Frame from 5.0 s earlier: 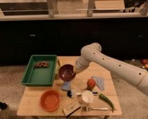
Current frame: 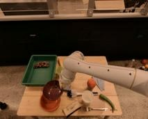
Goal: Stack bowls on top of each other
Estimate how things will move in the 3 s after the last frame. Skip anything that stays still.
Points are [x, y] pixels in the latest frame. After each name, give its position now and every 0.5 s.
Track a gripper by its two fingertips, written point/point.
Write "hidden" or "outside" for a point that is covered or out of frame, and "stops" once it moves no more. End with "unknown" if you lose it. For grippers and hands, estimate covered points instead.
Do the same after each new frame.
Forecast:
dark purple bowl: [52, 90] [51, 91] [51, 93] [49, 95] [48, 96] [47, 96] [50, 98]
robot's right gripper: [64, 89]/[61, 90] [62, 90]/[60, 91] [61, 92]/[60, 92] [60, 93]/[59, 93] [58, 94]/[57, 94] [61, 93]/[52, 96] [64, 92]/[49, 98]

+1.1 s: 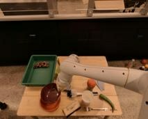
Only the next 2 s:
dark purple bowl: [50, 93] [49, 95] [48, 96] [47, 97] [50, 99]
robot's right gripper: [61, 92]/[60, 92] [60, 93]/[59, 94] [58, 94]/[56, 95] [62, 93]/[51, 97] [64, 92]/[49, 98]

